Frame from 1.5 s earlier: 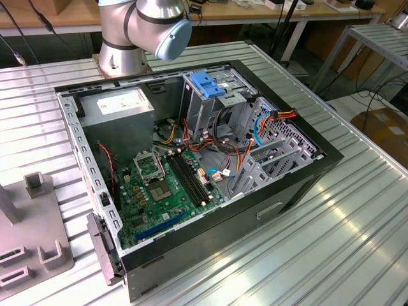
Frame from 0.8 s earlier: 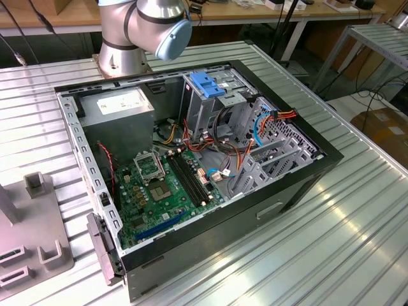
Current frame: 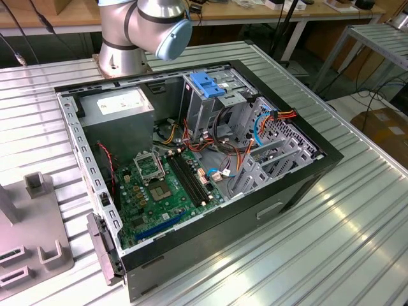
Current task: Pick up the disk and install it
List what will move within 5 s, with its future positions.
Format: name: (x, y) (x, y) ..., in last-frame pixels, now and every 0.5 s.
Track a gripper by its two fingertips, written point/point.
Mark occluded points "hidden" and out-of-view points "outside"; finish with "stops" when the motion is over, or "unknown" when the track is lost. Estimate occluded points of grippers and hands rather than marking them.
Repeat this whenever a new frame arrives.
hard disk in blue caddy: hidden hidden hidden hidden hidden hidden (5, 94) (6, 87) (8, 81) (10, 75) (12, 69)

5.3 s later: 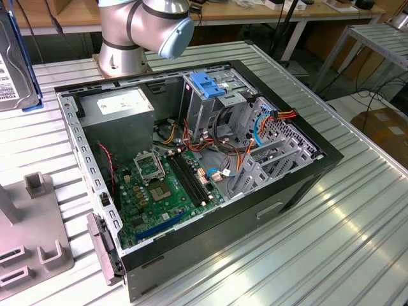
hard disk in blue caddy: (13, 66) (15, 62) (18, 60) (22, 59) (26, 58) (35, 57) (46, 57) (54, 56) (72, 55) (87, 54) (100, 54)
gripper: outside outside outside outside outside outside (7, 33)/(9, 45) (21, 33)/(25, 45) (40, 33)/(44, 45) (57, 33)/(61, 44) (74, 32)/(79, 43)

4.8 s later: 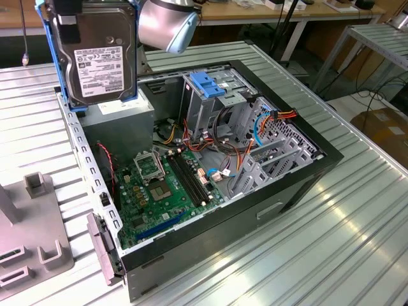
hard disk in blue caddy: (95, 54) (107, 53) (119, 52) (130, 51) (141, 50) (147, 50) (148, 50) (148, 51) (150, 52) stops
gripper: (66, 33)/(71, 43) (83, 32)/(88, 42) (95, 31)/(101, 41) (115, 30)/(122, 40) (125, 29)/(132, 39) (126, 29)/(132, 39) (126, 30)/(133, 39) (127, 31)/(134, 40) (127, 32)/(134, 41) stops

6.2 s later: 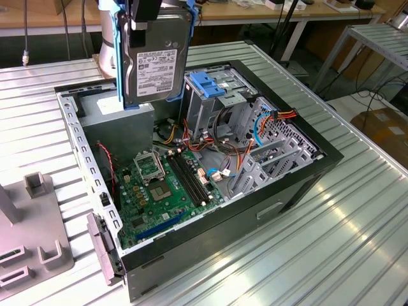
hard disk in blue caddy: (154, 57) (155, 59) (157, 60) (159, 62) (161, 64) (163, 67) (165, 68) (166, 69) (167, 70) (169, 72) (170, 73)
gripper: (131, 36)/(138, 46) (132, 38)/(140, 48) (135, 41)/(142, 51) (137, 43)/(145, 54) (139, 45)/(146, 56) (140, 46)/(148, 57) (141, 48)/(150, 59) (143, 49)/(151, 60) (144, 50)/(152, 62) (146, 52)/(154, 63) (147, 53)/(156, 64)

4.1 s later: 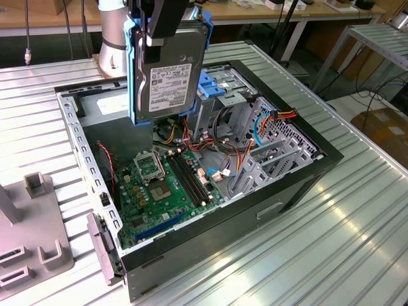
hard disk in blue caddy: (168, 71) (169, 72) (171, 72) (176, 72) (183, 71) (187, 72) (189, 73) (192, 75) (194, 76) (197, 77) (200, 80)
gripper: (144, 51)/(153, 62) (146, 52)/(154, 63) (147, 53)/(156, 64) (153, 52)/(161, 63) (162, 51)/(170, 62) (165, 52)/(174, 63) (167, 54)/(176, 65) (170, 56)/(180, 67) (173, 57)/(182, 68) (175, 58)/(184, 69) (178, 61)/(188, 72)

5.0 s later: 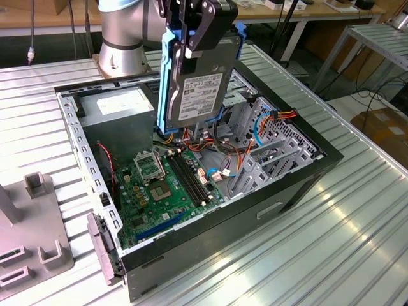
hard disk in blue caddy: (200, 80) (205, 85) (212, 89) (221, 92) (230, 95) (238, 97) (242, 96) (249, 95) (255, 93) (260, 92) (262, 92)
gripper: (178, 61)/(188, 72) (182, 65)/(192, 76) (188, 71)/(198, 83) (202, 77)/(213, 90) (218, 78)/(230, 91) (219, 78)/(230, 91) (223, 77)/(235, 89) (231, 76)/(242, 88) (237, 75)/(249, 86) (244, 73)/(256, 84) (244, 73)/(256, 84)

